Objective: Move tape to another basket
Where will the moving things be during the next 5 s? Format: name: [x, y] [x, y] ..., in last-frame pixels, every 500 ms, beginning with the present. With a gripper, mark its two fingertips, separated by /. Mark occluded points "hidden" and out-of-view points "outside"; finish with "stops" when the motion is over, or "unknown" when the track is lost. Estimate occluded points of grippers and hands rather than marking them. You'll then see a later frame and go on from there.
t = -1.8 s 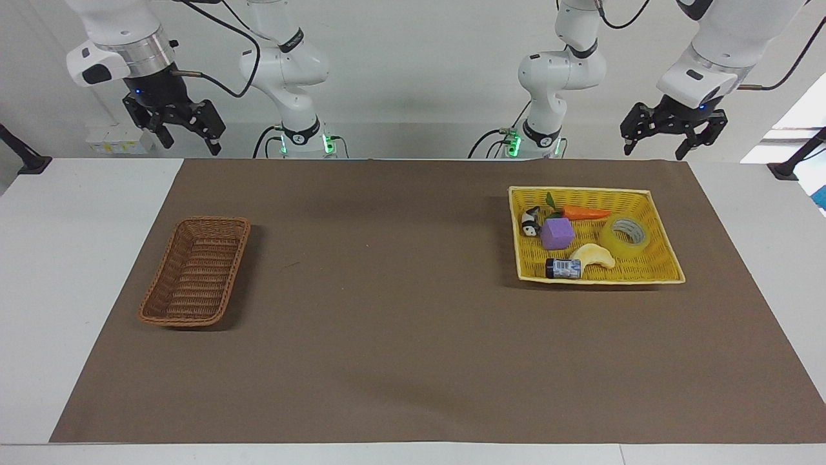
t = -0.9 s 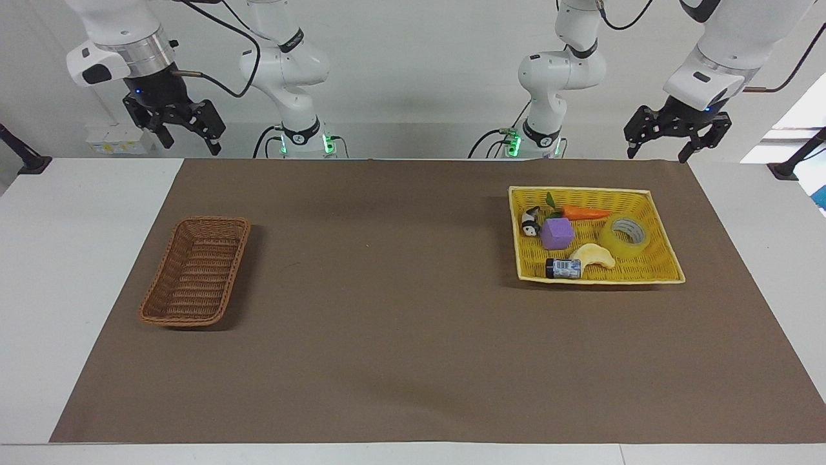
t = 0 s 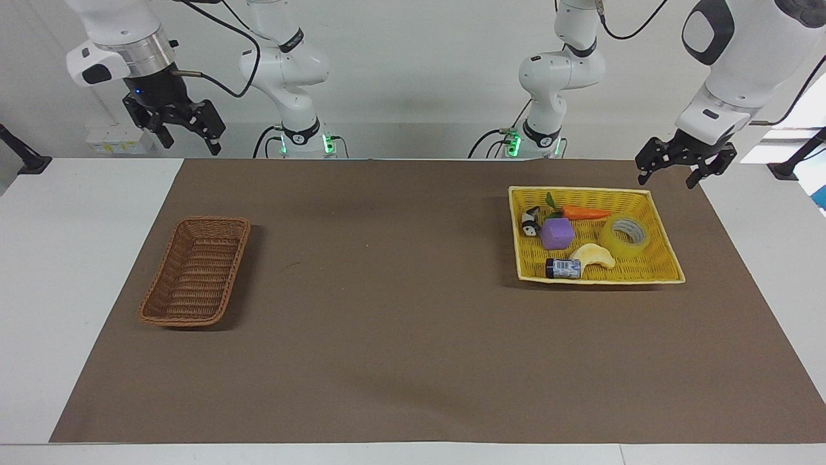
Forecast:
yellow tape roll: [625, 236] [625, 236] [625, 236] [625, 236] [625, 236] [620, 231] [630, 227] [649, 209] [645, 186] [592, 170] [525, 161]
robot's left gripper: [643, 182]/[688, 185] [646, 215]/[686, 218] [632, 231]/[668, 233] [634, 230]/[661, 230] [629, 230]/[651, 230] [629, 236]/[639, 235] [637, 233]/[645, 232] [673, 213]/[682, 213] [656, 193]/[666, 192] [609, 175]/[620, 174] [541, 167]/[551, 167]
robot's right gripper: [171, 145]/[216, 151] [171, 145]/[216, 151] [171, 145]/[216, 151] [171, 145]/[216, 151] [171, 145]/[216, 151] [171, 145]/[216, 151] [171, 145]/[216, 151] [171, 145]/[216, 151] [173, 145]/[217, 151] [198, 147]/[243, 148] [296, 148]/[336, 131]

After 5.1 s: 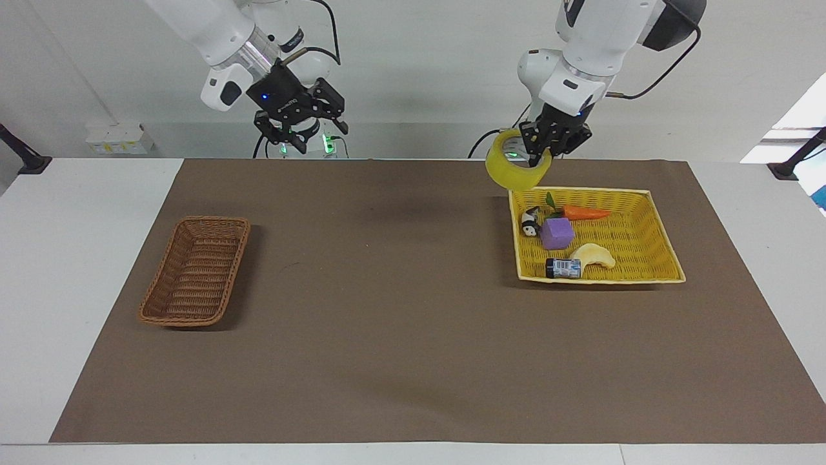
yellow tape roll: [518, 159] [467, 147] [440, 136] [419, 132] [407, 138] [398, 138] [353, 138] [292, 154] [245, 204] [217, 247] [206, 256]
robot's left gripper: [532, 166]/[542, 166] [480, 157]/[490, 159] [452, 146]/[462, 151] [428, 145]/[438, 150] [422, 148]/[432, 152] [415, 142]/[441, 153] [397, 126]/[434, 140] [422, 127]/[453, 140] [482, 159]/[514, 164] [563, 179]/[601, 181] [621, 180]/[665, 180]
robot's right gripper: [308, 149]/[346, 131] [376, 157]/[409, 135] [392, 156]/[418, 134] [393, 148]/[419, 126] [399, 141]/[413, 130] [392, 144]/[397, 141] [373, 139]/[373, 139] [284, 154]/[284, 154] [245, 208]/[245, 208] [212, 259]/[212, 259] [203, 264]/[203, 264]

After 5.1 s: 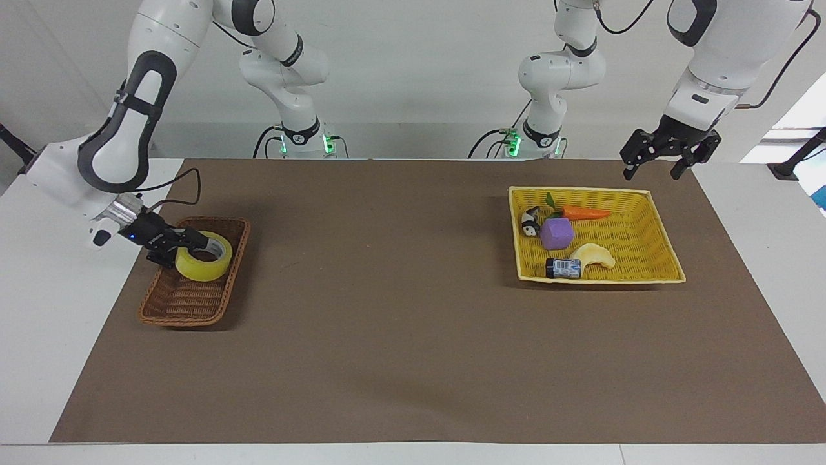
yellow tape roll: [204, 256] [203, 260] [195, 274] stops
robot's right gripper: [201, 264]/[201, 264] [200, 267]/[206, 263] [167, 277]/[195, 263] [138, 281]/[176, 275] [176, 242]/[217, 245] [158, 167]/[198, 172] [161, 150]/[202, 155] [177, 147]/[221, 151] [176, 139]/[222, 144] stops

